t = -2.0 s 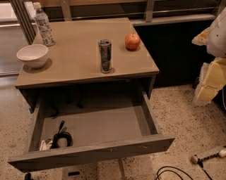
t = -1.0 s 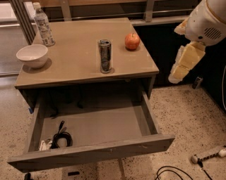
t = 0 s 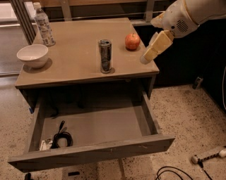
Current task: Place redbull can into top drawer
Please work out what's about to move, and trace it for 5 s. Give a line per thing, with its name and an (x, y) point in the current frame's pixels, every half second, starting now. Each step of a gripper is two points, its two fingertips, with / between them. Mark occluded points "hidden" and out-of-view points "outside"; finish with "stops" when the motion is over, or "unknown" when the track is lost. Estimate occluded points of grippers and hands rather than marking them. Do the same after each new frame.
robot gripper: (144, 61)/(152, 22) (141, 59)/(150, 21) (133, 54)/(144, 19) (122, 55)/(133, 20) (111, 56)/(121, 20) (111, 56)/(121, 20) (111, 58)/(120, 20) (111, 59)/(119, 22) (110, 60)/(118, 25) (108, 61)/(117, 29) (106, 62)/(113, 33)

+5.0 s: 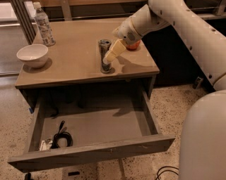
Red Bull can: (106, 56) (105, 56) (105, 55) (106, 54) (105, 54) (105, 55) (106, 59) (103, 72) (103, 87) (104, 97) (104, 105)
robot gripper: (106, 62)/(113, 33) (102, 62)/(108, 36) (100, 58)/(105, 39) (100, 56)/(105, 41) (100, 56)/(104, 40) (100, 57)/(104, 41) (100, 61)/(105, 44) (98, 73)/(103, 56) (97, 90)/(103, 72) (98, 101)/(103, 83) (98, 109)/(103, 91)

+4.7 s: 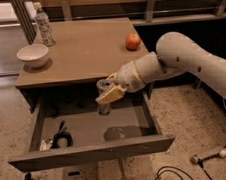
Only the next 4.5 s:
Red Bull can: (104, 97) (104, 108) (105, 114) (105, 117) (106, 120) stops
robot gripper: (98, 101)/(103, 83) (99, 113)/(103, 95) (100, 119)/(103, 101) (101, 122)/(103, 104) (102, 125)/(103, 107) stops

